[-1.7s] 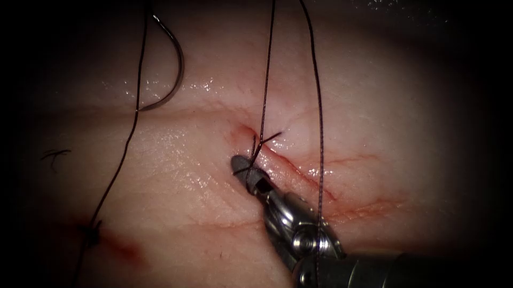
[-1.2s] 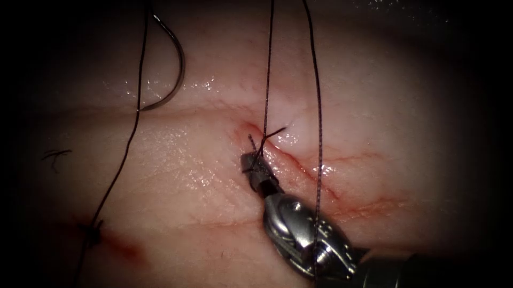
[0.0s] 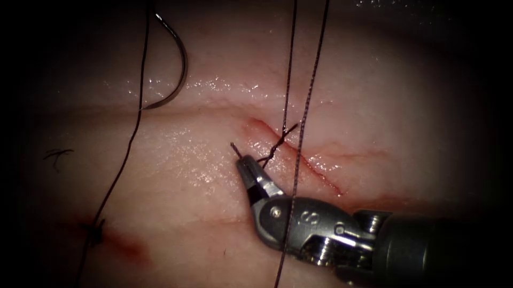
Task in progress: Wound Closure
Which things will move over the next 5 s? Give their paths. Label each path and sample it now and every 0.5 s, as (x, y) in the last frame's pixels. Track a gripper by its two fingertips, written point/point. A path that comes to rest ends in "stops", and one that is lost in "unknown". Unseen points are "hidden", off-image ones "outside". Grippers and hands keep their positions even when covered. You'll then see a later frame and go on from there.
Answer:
black suture thread: (287, 118) (279, 118) (273, 120) (272, 121) (273, 121) (280, 120) (285, 118) (265, 137) (253, 147) (249, 153) (250, 157)
right gripper: (240, 161)/(247, 157) (235, 155)/(242, 151) (226, 162)/(233, 158) (222, 167)/(229, 163) (215, 176)/(228, 166) (202, 191)/(232, 167) (196, 203)/(238, 166) (234, 145)/(249, 131) (243, 113)/(247, 107) (232, 108)/(234, 100) (215, 140)/(214, 131)

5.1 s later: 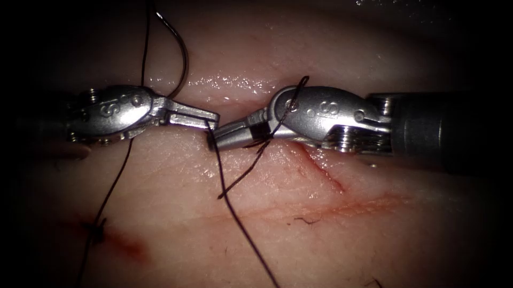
black suture thread: (250, 158) (248, 162) (247, 166) (245, 168) (243, 165) (238, 171) (239, 176) (242, 177) (247, 180) stops
left gripper: (219, 118)/(216, 126) (228, 98)/(226, 107) (226, 110)/(225, 119) (221, 119)/(219, 128) (214, 174)/(211, 183) (184, 234)/(181, 242) (159, 287)/(155, 287) outside outside outside outside
right gripper: (212, 146)/(210, 138) (218, 194)/(213, 186) (228, 216)/(203, 179) (222, 210)/(211, 195) (240, 168)/(235, 161) (261, 141)/(258, 133) (279, 130)/(276, 122) (289, 119)/(286, 111) (290, 109)/(287, 102) (288, 96)/(285, 88) (289, 103)/(286, 95)

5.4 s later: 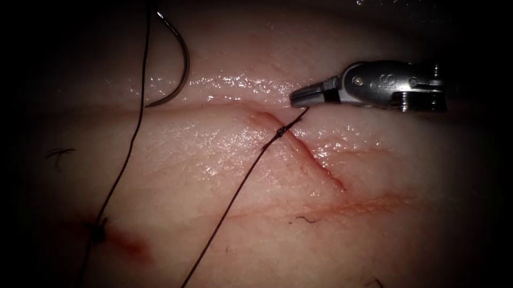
black suture thread: (248, 174) (241, 165) (243, 159) (276, 146) (289, 129) (289, 125) (286, 127) (281, 132) (275, 137) (275, 143) (282, 150)
left gripper: outside outside (231, 194)/(227, 211) (303, 103)/(300, 117) (341, 48)/(338, 60) (328, 27)/(326, 38) (305, 29)/(305, 40) (280, 55)/(279, 65) (254, 80)/(253, 90) (248, 110)/(247, 120) (263, 145)/(261, 155)
right gripper: (293, 105)/(290, 97) (297, 94)/(300, 74) (312, 77)/(324, 30) (262, 130)/(290, 84) (232, 129)/(239, 117) (209, 121)/(212, 112) (208, 112)/(212, 103) (232, 102)/(237, 94) (256, 93)/(262, 85) (278, 90)/(286, 82) (296, 93)/(308, 87)

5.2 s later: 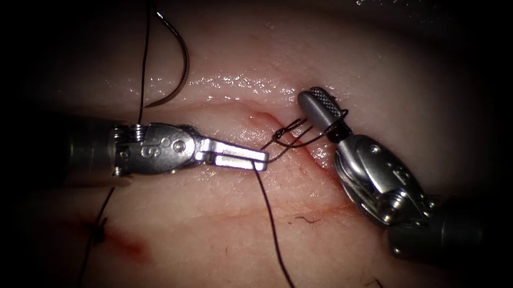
black suture thread: (284, 152) (296, 151) (298, 147) (298, 147) (293, 146) (289, 132) (287, 118) stops
left gripper: (268, 157)/(266, 166) (284, 134)/(283, 144) (290, 131)/(289, 142) (290, 132)/(289, 142) (277, 101)/(275, 111) outside outside outside outside outside outside
right gripper: (302, 94)/(315, 89) (301, 117)/(326, 108) (313, 111)/(339, 103) (317, 95)/(327, 92) (312, 100)/(319, 97) (293, 113)/(299, 110) (274, 126)/(279, 123) (271, 136)/(277, 133) (268, 145)/(274, 142) (264, 152)/(270, 149) (262, 158)/(268, 155)

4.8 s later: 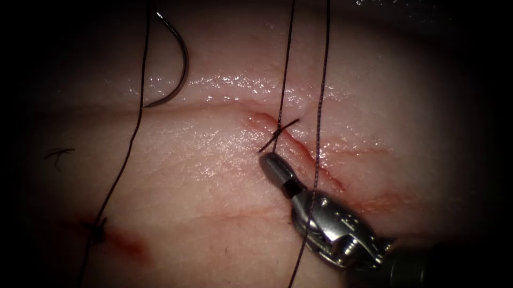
black suture thread: (284, 118) (284, 120) (290, 118) (291, 108) (293, 101) (291, 99) (288, 97) (287, 96) (286, 96) (286, 96) (290, 96)
right gripper: (262, 156)/(268, 154) (262, 161)/(268, 158) (263, 165)/(269, 162) (276, 161)/(303, 141) (285, 151)/(318, 123) (280, 136)/(311, 107) (266, 121)/(297, 92) (242, 112)/(273, 82) (229, 106)/(261, 75) (227, 103)/(259, 72) (236, 93)/(252, 76)

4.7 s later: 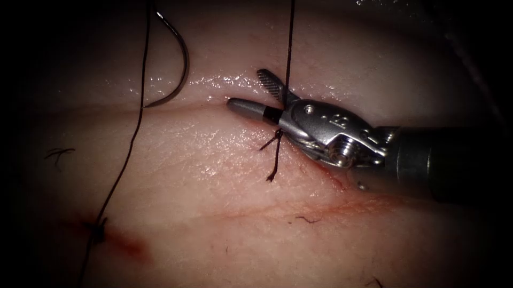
black suture thread: (287, 96) (293, 96) (288, 111) (283, 127) (279, 139) stops
left gripper: outside outside outside outside outside outside (281, 0)/(280, 34) (250, 117)/(257, 172) (277, 162)/(277, 191) (281, 165)/(280, 179) (276, 156)/(275, 168)
right gripper: (228, 102)/(259, 71) (242, 86)/(248, 80) (309, 98)/(321, 83) (375, 109)/(394, 86) (420, 122)/(443, 92) (378, 143)/(396, 113) (336, 163)/(349, 134) (326, 170)/(333, 141) (323, 172)/(329, 145) (318, 172)/(324, 143) (294, 171)/(302, 134)

